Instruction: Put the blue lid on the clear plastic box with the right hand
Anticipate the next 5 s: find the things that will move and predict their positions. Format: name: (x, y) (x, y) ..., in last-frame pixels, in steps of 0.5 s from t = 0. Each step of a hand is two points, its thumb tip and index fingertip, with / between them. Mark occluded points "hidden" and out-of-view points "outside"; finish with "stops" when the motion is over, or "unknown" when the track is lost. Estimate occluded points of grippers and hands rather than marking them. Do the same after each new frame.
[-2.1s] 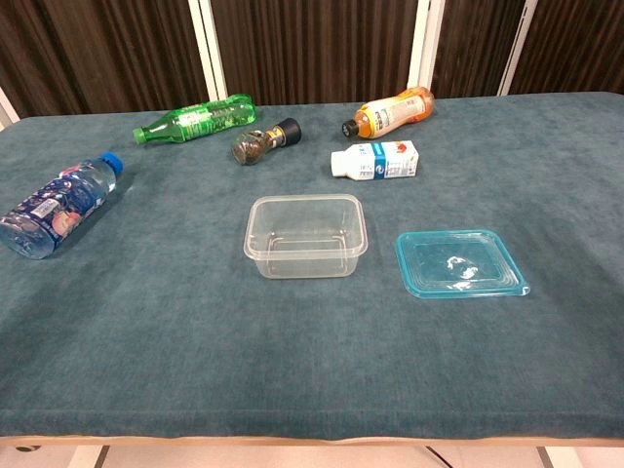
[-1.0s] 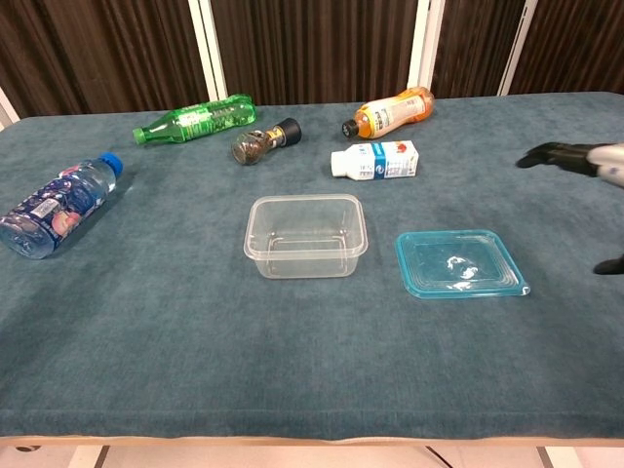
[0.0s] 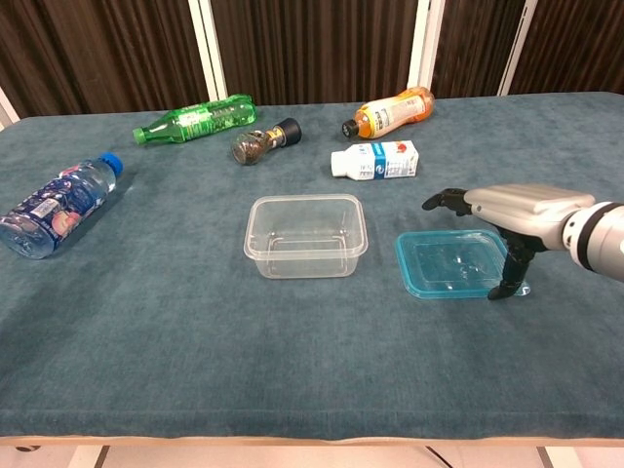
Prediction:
blue plastic lid: (459, 263) (457, 259) (460, 258) (459, 213) (394, 184) (329, 191) (313, 203) (294, 208) (278, 214) (285, 219) (297, 219)
right robot hand: (489, 296)/(424, 207) (483, 299)/(424, 211) (484, 298)/(432, 219) (481, 257)/(436, 166) (417, 233)/(376, 135) (352, 238)/(312, 143) (333, 247)/(295, 158) (314, 253)/(277, 165) (296, 258)/(263, 171) (299, 259)/(273, 169) (310, 256)/(285, 162)

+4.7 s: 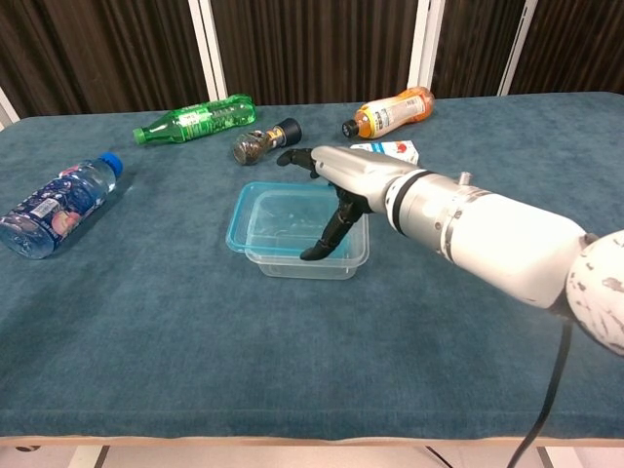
blue plastic lid: (290, 219) (301, 219) (311, 215) stops
right robot hand: (302, 256)/(279, 163) (316, 256)/(290, 162) (327, 252)/(301, 159) (333, 253)/(307, 163) (318, 236)/(280, 131) (314, 237)/(285, 160) (314, 231)/(291, 180) (317, 223)/(296, 183) (321, 230)/(296, 171) (293, 225)/(270, 164) (274, 241)/(250, 181)

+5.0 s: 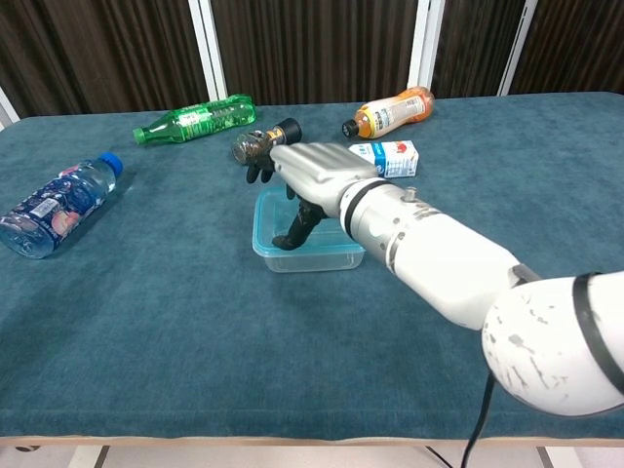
right robot hand: (274, 241)/(250, 181) (269, 232)/(248, 190) (279, 218)/(257, 191) (286, 213)/(261, 192) (297, 195)/(265, 193) (290, 230)/(260, 191) (297, 250)/(264, 186) (320, 266)/(277, 199) (318, 293)/(273, 227) (307, 301)/(262, 234) (305, 304)/(260, 236)

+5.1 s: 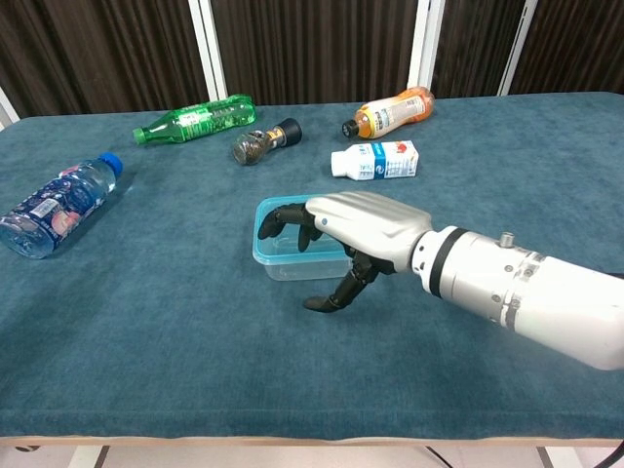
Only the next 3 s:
right robot hand: (305, 304)/(260, 237) (309, 305)/(264, 239) (309, 305)/(265, 240) (324, 295)/(279, 229) (388, 259)/(341, 180) (447, 226)/(398, 137) outside

